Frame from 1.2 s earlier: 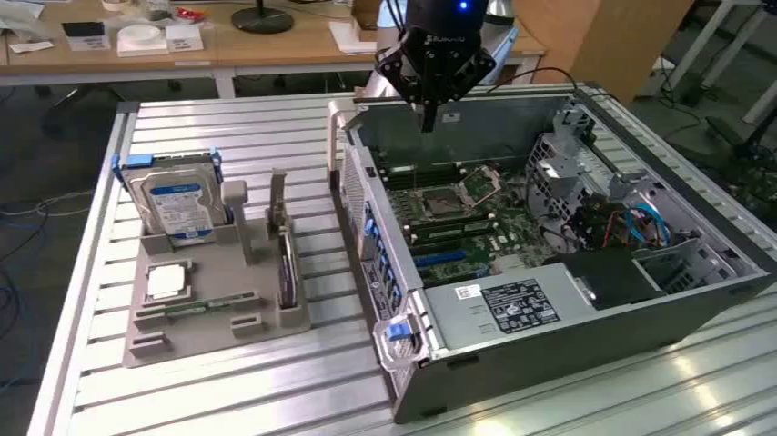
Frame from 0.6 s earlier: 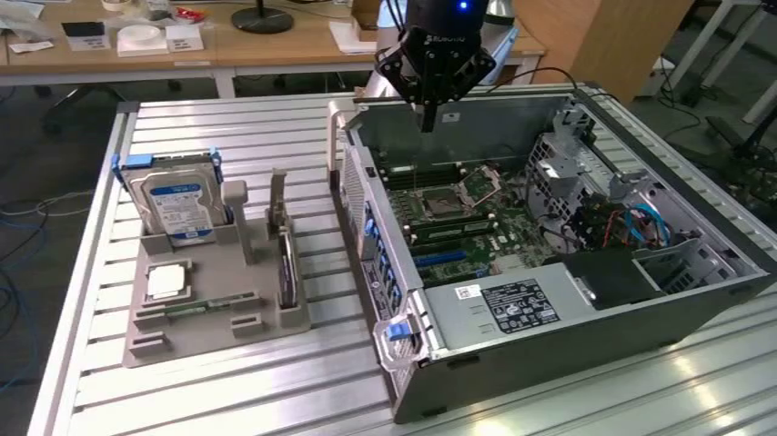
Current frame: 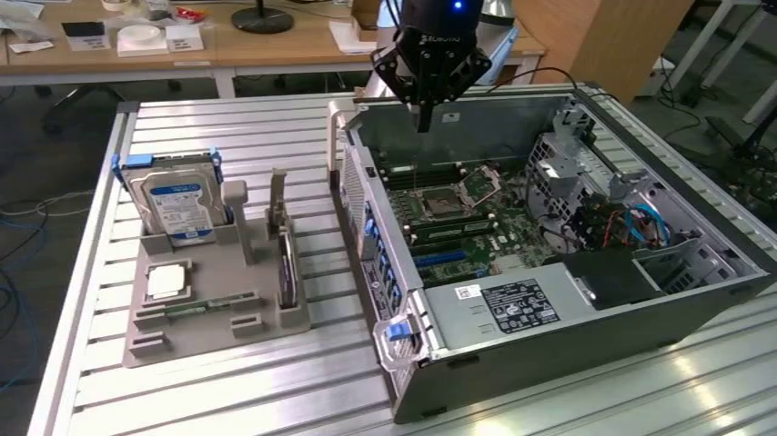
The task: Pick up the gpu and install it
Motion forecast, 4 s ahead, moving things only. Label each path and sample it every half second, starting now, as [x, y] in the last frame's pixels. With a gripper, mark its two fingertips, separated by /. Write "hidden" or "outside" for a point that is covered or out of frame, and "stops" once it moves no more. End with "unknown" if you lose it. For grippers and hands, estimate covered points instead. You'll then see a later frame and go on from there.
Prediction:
gripper: [420, 128]/[420, 128] [414, 129]/[413, 129] [407, 130]/[406, 130] [399, 130]/[399, 130] [393, 131]/[392, 131] [387, 131]/[386, 131] [382, 132]/[381, 132] [377, 132]/[376, 132] [371, 132]/[370, 132]

